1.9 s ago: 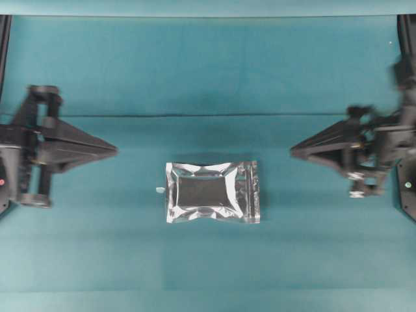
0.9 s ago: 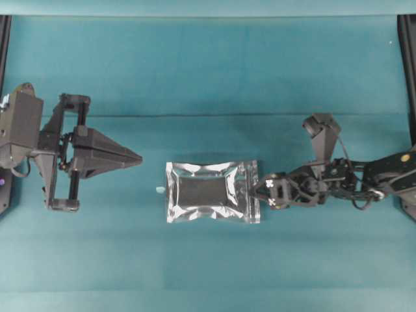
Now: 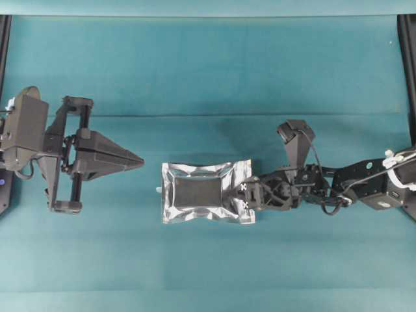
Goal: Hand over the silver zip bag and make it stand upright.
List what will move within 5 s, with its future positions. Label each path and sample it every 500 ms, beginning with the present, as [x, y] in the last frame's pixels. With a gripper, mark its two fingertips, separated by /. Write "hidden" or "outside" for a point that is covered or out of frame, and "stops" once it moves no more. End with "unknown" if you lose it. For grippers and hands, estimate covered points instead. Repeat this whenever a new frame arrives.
silver zip bag: [208, 192] [206, 192] [206, 192] [211, 189] [215, 181] [219, 175] [217, 167] [212, 173] [209, 174] stops
left gripper: [144, 161]/[144, 164] [144, 161]/[144, 164] [144, 161]/[144, 164] [143, 161]/[143, 164] [138, 163]/[138, 166] [134, 164]/[134, 168] [131, 165]/[131, 168] [106, 163]/[106, 166] [102, 163]/[101, 166] [112, 160]/[112, 169] [133, 152]/[133, 183]
right gripper: [226, 192]/[227, 196] [226, 190]/[227, 193] [226, 186]/[227, 189] [226, 180]/[228, 184] [225, 175]/[226, 179] [225, 171]/[225, 175] [223, 164]/[223, 168] [219, 169]/[219, 173] [217, 172]/[217, 176] stops

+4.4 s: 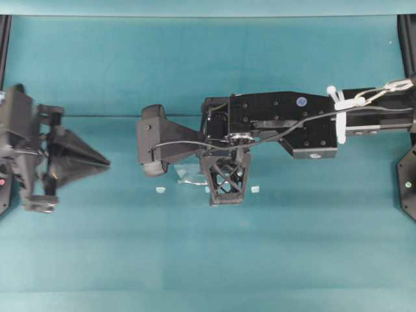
left gripper: [110, 162]/[109, 167] [129, 151]/[129, 182] [162, 154]/[164, 187] [196, 157]/[199, 192] [207, 161]/[211, 196] [206, 165]/[210, 193] [204, 168]/[209, 185] [203, 169]/[209, 184] [204, 169]/[210, 184] stops
right gripper: [217, 174]/[217, 177] [216, 174]/[216, 177] [216, 174]/[216, 177] [216, 174]/[216, 177] [216, 174]/[216, 177] [216, 175]/[216, 179] [216, 175]/[216, 179] [216, 175]/[216, 179] [214, 171]/[214, 183] [211, 161]/[210, 191] [221, 153]/[220, 191]

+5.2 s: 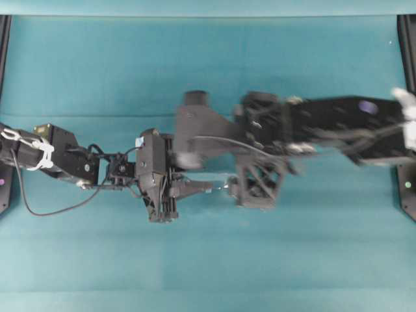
right gripper: [228, 150]/[226, 190] [252, 149]/[247, 192] [277, 146]/[276, 193] [291, 145]/[291, 191] [293, 145]/[293, 190] [290, 138]/[288, 182] stops

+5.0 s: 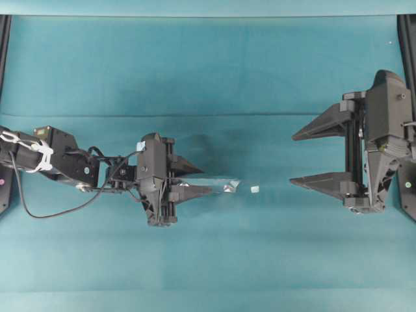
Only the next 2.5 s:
right gripper: [292, 138]/[289, 181] [291, 138]/[289, 181] [291, 139]/[289, 182] [291, 145]/[289, 187] stops

